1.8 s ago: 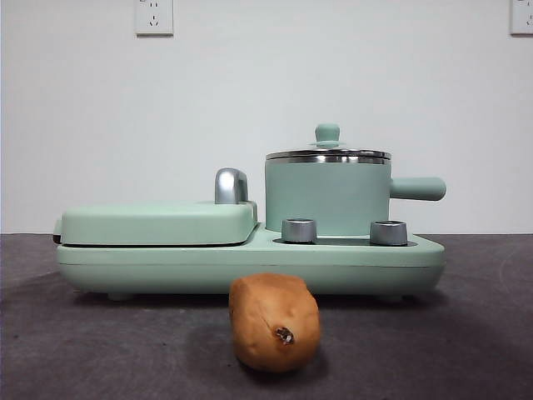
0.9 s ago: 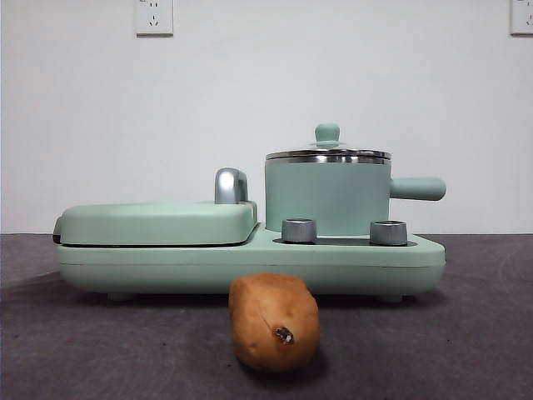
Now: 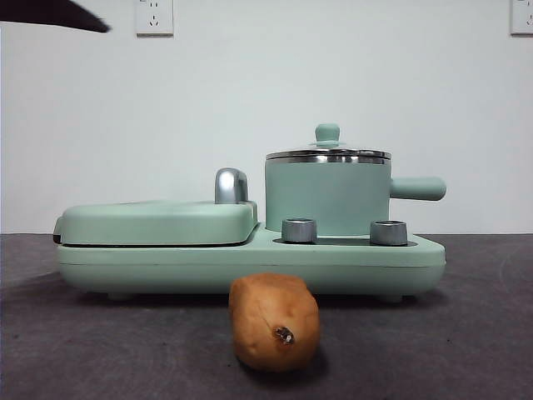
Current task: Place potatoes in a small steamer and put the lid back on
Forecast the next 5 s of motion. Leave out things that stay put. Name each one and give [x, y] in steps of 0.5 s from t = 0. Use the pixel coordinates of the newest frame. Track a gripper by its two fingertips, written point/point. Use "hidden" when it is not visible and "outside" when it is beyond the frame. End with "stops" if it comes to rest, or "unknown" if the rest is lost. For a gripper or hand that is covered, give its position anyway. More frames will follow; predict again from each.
orange-brown potato: [275, 323] [275, 323] [275, 323] [275, 323] [275, 323] [275, 323] [275, 323] [275, 323] [275, 323] [275, 323] [276, 307]
glass lid with green knob: [328, 147] [328, 147] [328, 147] [328, 147] [329, 146] [329, 143] [328, 104] [280, 97] [213, 65] [167, 54] [158, 53]
left gripper: [105, 32]/[110, 28] [206, 68]/[252, 31] [281, 113]/[332, 88] [310, 137]/[357, 125] [317, 139]/[351, 133] [321, 136]/[346, 132] [316, 91]/[345, 87] [272, 80]/[298, 78] [204, 44]/[232, 45] [160, 32]/[187, 34] [151, 31]/[178, 33]
right gripper: outside outside outside outside outside outside outside [426, 3]/[481, 71] [292, 83]/[369, 135] [233, 259]/[327, 271] [228, 300]/[307, 282]

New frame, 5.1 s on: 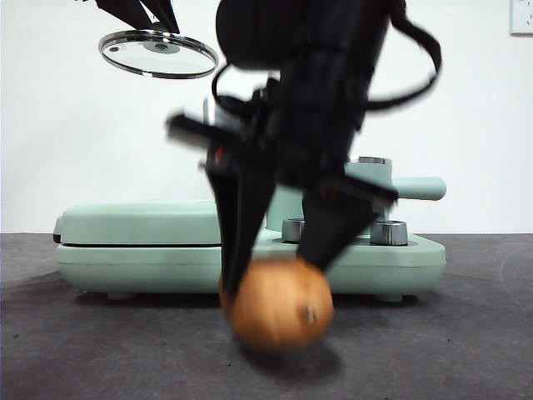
orange-brown potato: [277, 303] [320, 83] [327, 154] hidden hidden hidden hidden hidden hidden hidden hidden
glass lid with green knob: [158, 53] [158, 53] [161, 52] [184, 48] [243, 49] [298, 91] [325, 129] [328, 144] [327, 145] [328, 144] [328, 138]
left gripper: [151, 31]/[178, 33] [151, 31]/[178, 33] [153, 30]/[181, 33] [175, 25]/[203, 27] [231, 24]/[262, 24] [285, 71]/[316, 69] [312, 114]/[342, 113] [316, 131]/[346, 130] [316, 132]/[346, 131] [316, 130]/[346, 129] [316, 124]/[346, 122]
right gripper: [229, 300]/[303, 277] [296, 78]/[340, 72] [304, 146]/[345, 142] [297, 131]/[349, 144] outside outside outside outside outside outside outside

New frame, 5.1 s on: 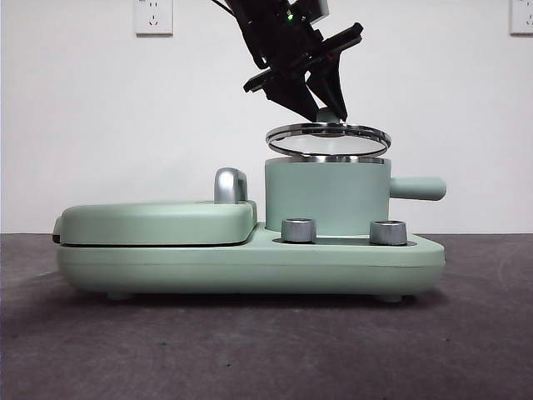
glass lid with green knob: [328, 136] [329, 136] [329, 142] [329, 144] stops
left gripper: [316, 122]/[346, 120] [317, 122]/[346, 119] [317, 129]/[346, 128] [319, 137]/[346, 135] [316, 141]/[343, 137] [253, 53]/[318, 10] outside [33, 41]/[39, 31] [12, 17]/[17, 10] outside outside

